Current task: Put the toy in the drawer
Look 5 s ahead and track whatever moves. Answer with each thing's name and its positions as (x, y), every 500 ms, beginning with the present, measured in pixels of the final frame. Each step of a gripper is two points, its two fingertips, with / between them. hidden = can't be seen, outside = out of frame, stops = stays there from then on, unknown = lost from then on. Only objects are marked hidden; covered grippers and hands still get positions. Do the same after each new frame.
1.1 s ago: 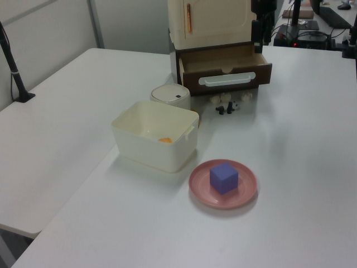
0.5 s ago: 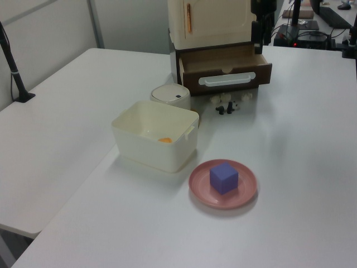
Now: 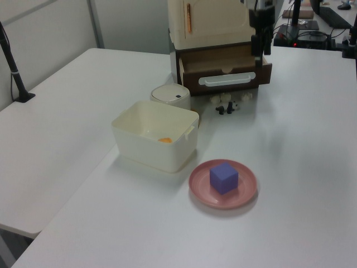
black and white panda toy: (227, 108) (227, 108) (227, 108) (227, 108) (227, 108) (227, 108) (220, 111) (209, 99) (201, 69) (212, 55) (227, 52)
gripper: (267, 55)/(259, 66) (263, 79)/(253, 93) (254, 95)/(245, 109) (244, 108)/(233, 121) (242, 101)/(231, 115) (236, 104)/(227, 116) (226, 111)/(221, 119) (214, 111)/(208, 118) (204, 73)/(196, 77) (219, 52)/(212, 55) (232, 54)/(224, 59)

